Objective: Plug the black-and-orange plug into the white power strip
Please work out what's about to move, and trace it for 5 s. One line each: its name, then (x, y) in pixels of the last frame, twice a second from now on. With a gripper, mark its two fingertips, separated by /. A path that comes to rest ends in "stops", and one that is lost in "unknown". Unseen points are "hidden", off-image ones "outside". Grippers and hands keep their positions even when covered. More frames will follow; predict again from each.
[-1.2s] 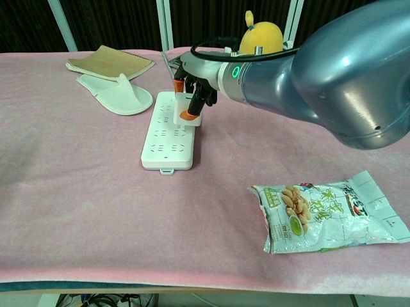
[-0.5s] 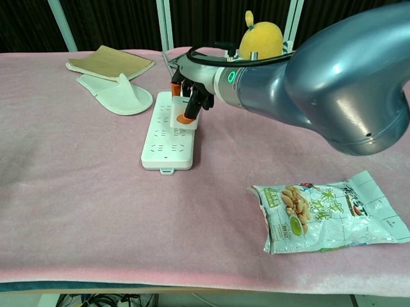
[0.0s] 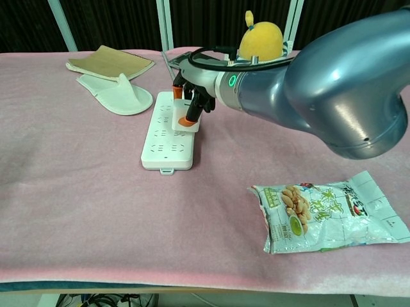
white charger plug: (186, 116) (184, 118) (179, 118) (176, 119) (176, 120) (176, 121) (176, 123) (181, 125) (186, 125) (183, 124) (182, 124)
orange-tipped gripper: (177, 101)/(180, 122) (175, 103)/(178, 124) (170, 104)/(174, 125) (166, 106)/(171, 127) (166, 108)/(172, 130) (166, 110)/(172, 132) (166, 112)/(172, 135) (170, 117)/(176, 138) (174, 114)/(184, 141) (193, 82)/(208, 123) (227, 46)/(240, 91)

